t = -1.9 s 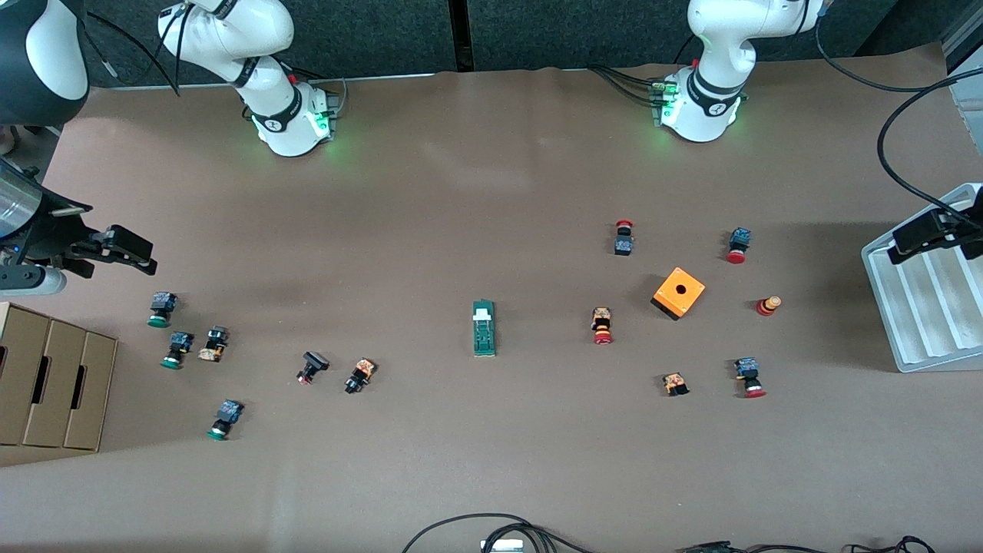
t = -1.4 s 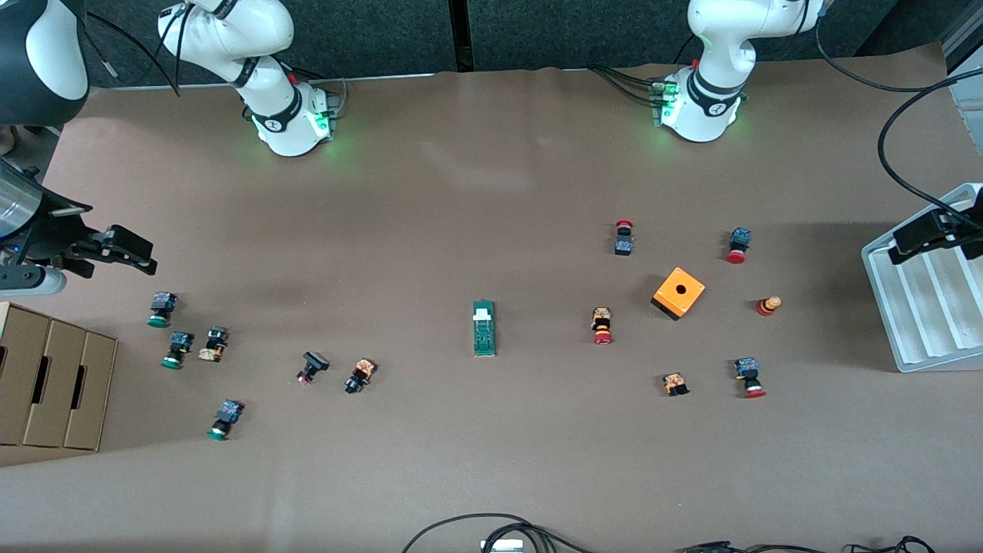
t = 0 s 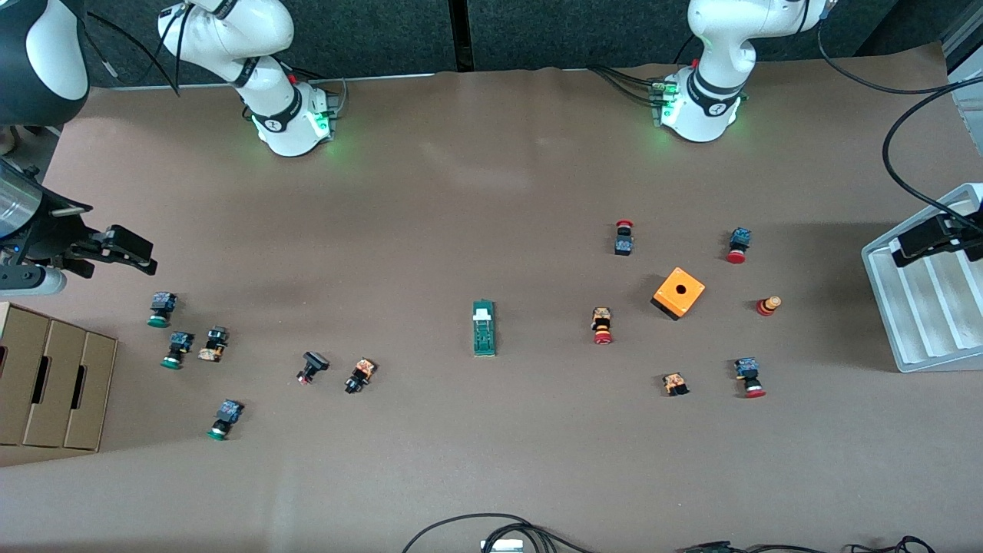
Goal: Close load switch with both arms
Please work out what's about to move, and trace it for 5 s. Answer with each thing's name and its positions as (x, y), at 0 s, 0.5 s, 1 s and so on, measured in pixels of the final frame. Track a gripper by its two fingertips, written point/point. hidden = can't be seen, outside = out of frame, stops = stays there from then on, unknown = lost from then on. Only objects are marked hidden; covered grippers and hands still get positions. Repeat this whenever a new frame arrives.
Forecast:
robot's left gripper: (899, 261)/(965, 255) (899, 261)/(965, 255) (896, 263)/(962, 257) (896, 263)/(962, 257) (896, 263)/(962, 257) (895, 264)/(961, 258) (885, 267)/(949, 261) (856, 275)/(919, 268) (799, 288)/(861, 277) (728, 307)/(789, 297) (651, 310)/(713, 298)
robot's right gripper: (94, 273)/(152, 270) (94, 273)/(152, 270) (94, 273)/(152, 270) (94, 273)/(152, 270) (94, 273)/(152, 270) (94, 273)/(152, 270) (94, 273)/(152, 270) (91, 272)/(149, 270) (88, 273)/(146, 271) (98, 275)/(155, 272) (119, 289)/(174, 285)

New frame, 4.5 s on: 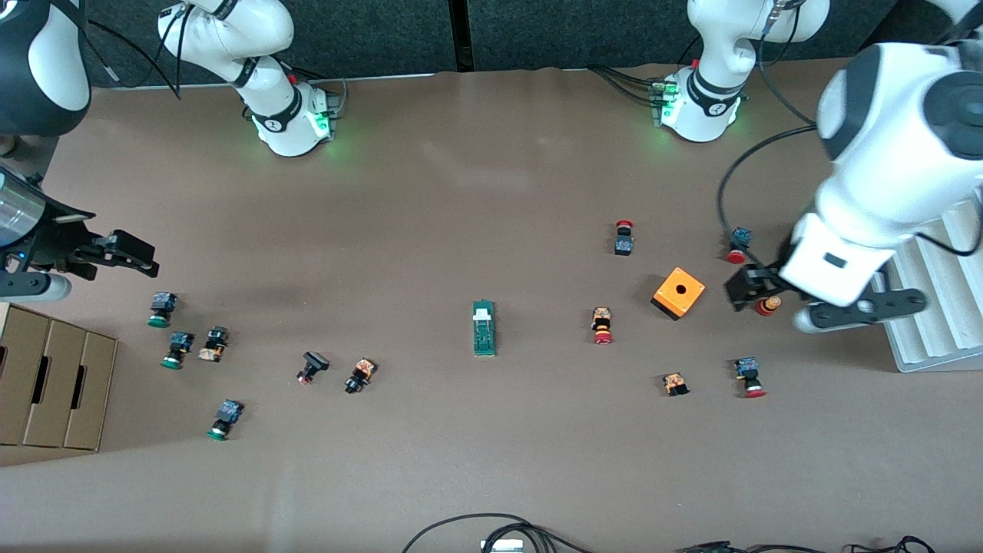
robot's left gripper: (737, 306)/(798, 295) (659, 310)/(721, 298) (571, 297)/(632, 283) (496, 280)/(549, 264) (479, 272)/(527, 257) (456, 265)/(500, 256) (455, 279)/(496, 274) (452, 285)/(493, 282) (465, 301)/(504, 299) (466, 310)/(506, 309) (462, 311)/(502, 310)
robot's right gripper: (97, 275)/(154, 272) (119, 288)/(174, 285) (109, 292)/(165, 284) (101, 292)/(157, 284) (109, 296)/(164, 289) (159, 306)/(204, 306) (212, 309)/(251, 323) (290, 314)/(322, 341) (406, 317)/(425, 356) (455, 310)/(463, 352) (476, 294)/(484, 334)

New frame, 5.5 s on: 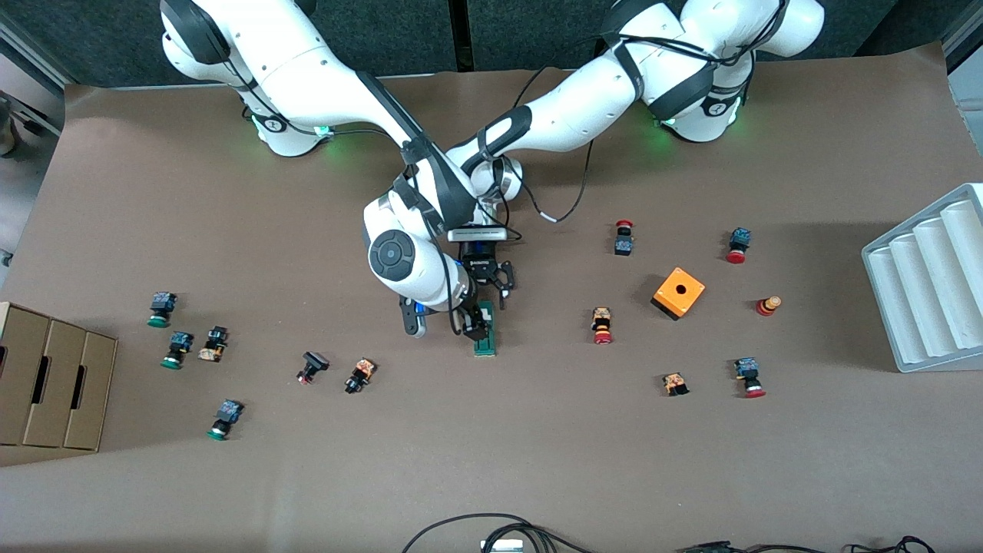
robot's right gripper: (477, 289)/(486, 327) (475, 295)/(482, 334) (463, 304)/(472, 344) (467, 295)/(478, 333) (474, 299)/(484, 333) (479, 303)/(487, 333) (483, 299)/(491, 325) (479, 305)/(486, 327) stops

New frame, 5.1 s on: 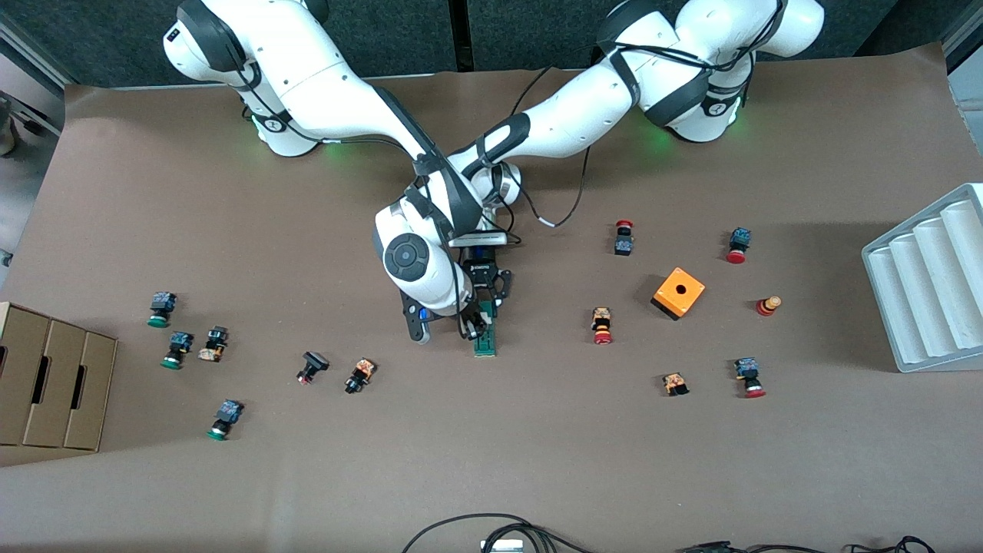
white load switch lever: (482, 316) (482, 319) (482, 324) (482, 329) (483, 336) (484, 342) (484, 345) stops
robot's right gripper: (478, 313)/(481, 325) (477, 319)/(479, 326) (477, 320)/(479, 327) (473, 330)/(475, 337) (473, 335)/(475, 342) (475, 341)/(477, 349) (476, 347)/(477, 354) (476, 350)/(478, 358) (476, 350)/(478, 358) (450, 350)/(456, 377) (278, 307)/(303, 342)

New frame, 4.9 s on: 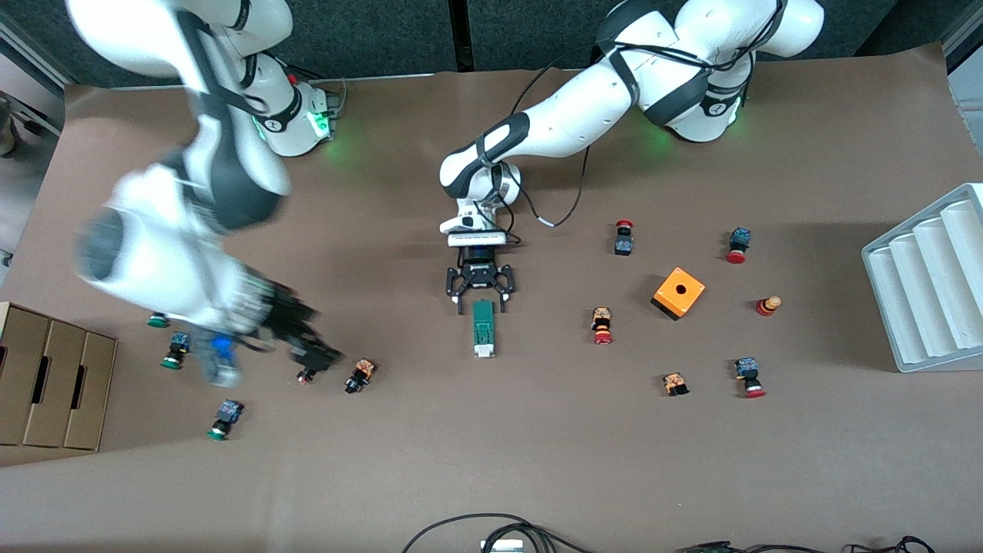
robot's left gripper: (463, 316)/(501, 314) (464, 315)/(503, 311) (453, 303)/(493, 300) (434, 283)/(478, 279) (422, 248)/(471, 243) (437, 231)/(493, 224) (489, 217)/(553, 214) (559, 233)/(628, 237) (687, 258)/(758, 256) (846, 275)/(908, 262) (917, 261)/(981, 249)
robot's right gripper: (320, 320)/(342, 359) (121, 272)/(159, 285) (61, 269)/(111, 272) (50, 270)/(102, 273) (49, 274)/(102, 277) (51, 276)/(104, 278) (54, 277)/(107, 279) (54, 277)/(108, 279) (57, 277)/(111, 279) stops

